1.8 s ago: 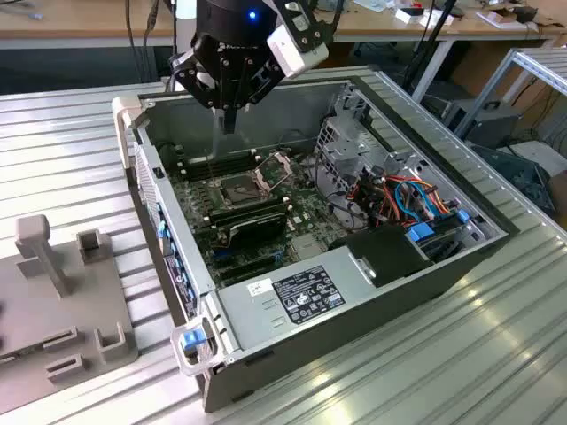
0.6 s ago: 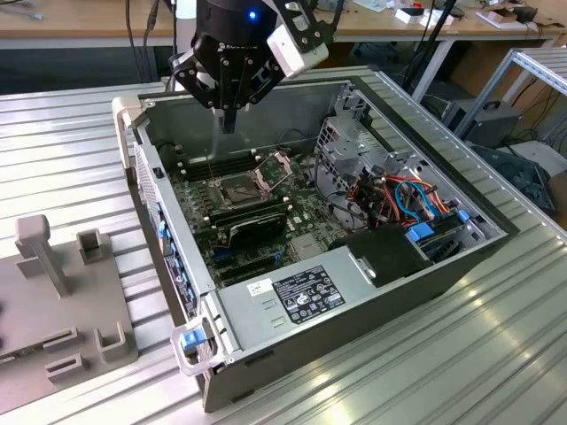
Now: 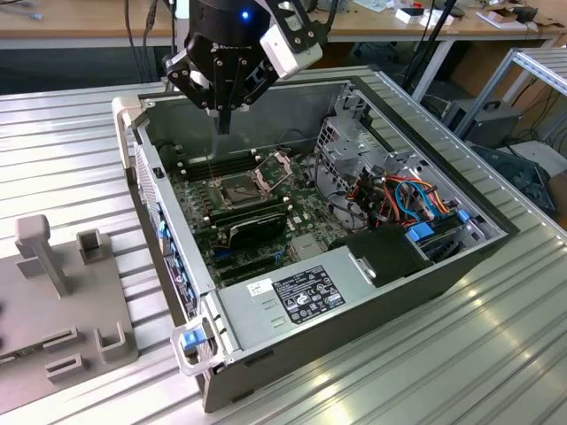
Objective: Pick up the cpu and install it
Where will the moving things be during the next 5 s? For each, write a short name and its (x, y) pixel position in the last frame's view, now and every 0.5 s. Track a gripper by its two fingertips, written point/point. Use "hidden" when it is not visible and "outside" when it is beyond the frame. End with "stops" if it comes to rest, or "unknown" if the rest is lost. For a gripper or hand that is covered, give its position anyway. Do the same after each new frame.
gripper: (221, 130)/(221, 130) (208, 132)/(207, 132) (201, 133)/(200, 133) (194, 134)/(194, 135) (189, 135)/(189, 135) (184, 136)/(184, 136) (181, 137)/(181, 137) (179, 137)/(178, 137) (176, 138)/(175, 138) (172, 138)/(171, 138) (167, 139)/(167, 139)

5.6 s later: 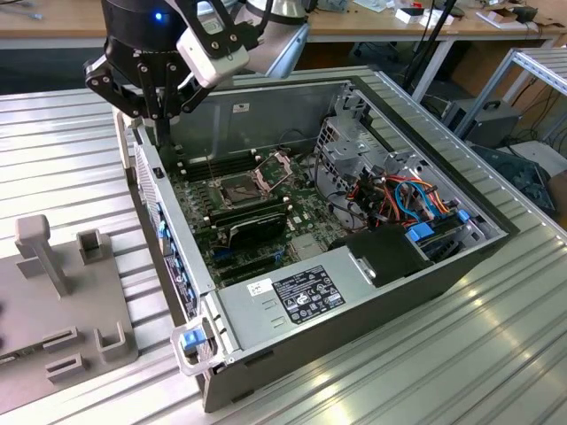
gripper: (162, 140)/(161, 140) (160, 140)/(159, 140) (160, 140)/(159, 140) (158, 141)/(157, 141) (153, 141)/(153, 141) (148, 142)/(148, 142) (142, 143)/(141, 143) (135, 144)/(135, 144) (129, 145)/(128, 145) (123, 146)/(123, 146) (116, 147)/(116, 148)

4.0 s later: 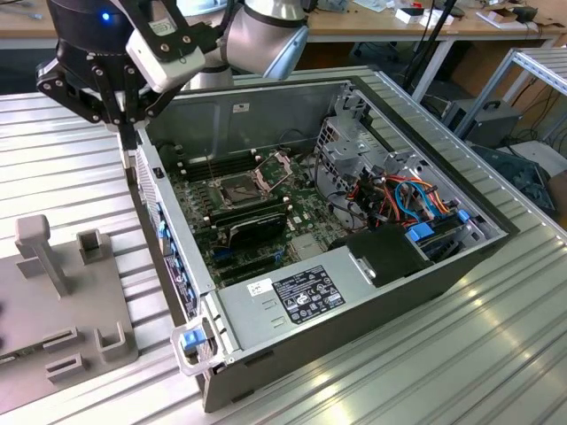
gripper: (129, 145)/(128, 145) (123, 146)/(123, 146) (116, 147)/(116, 148) (109, 149)/(108, 149) (101, 150)/(101, 150) (93, 151)/(93, 151) (84, 153)/(83, 153) (72, 155)/(71, 155) (56, 158)/(55, 158) (38, 161)/(37, 161) (17, 165)/(17, 165)

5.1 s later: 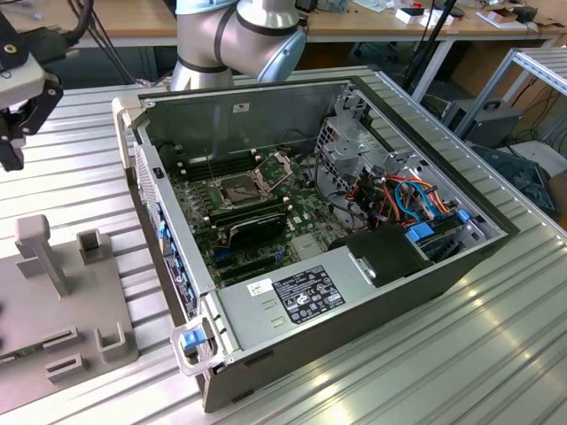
gripper: (13, 166)/(13, 166) outside outside outside outside outside outside outside outside outside outside

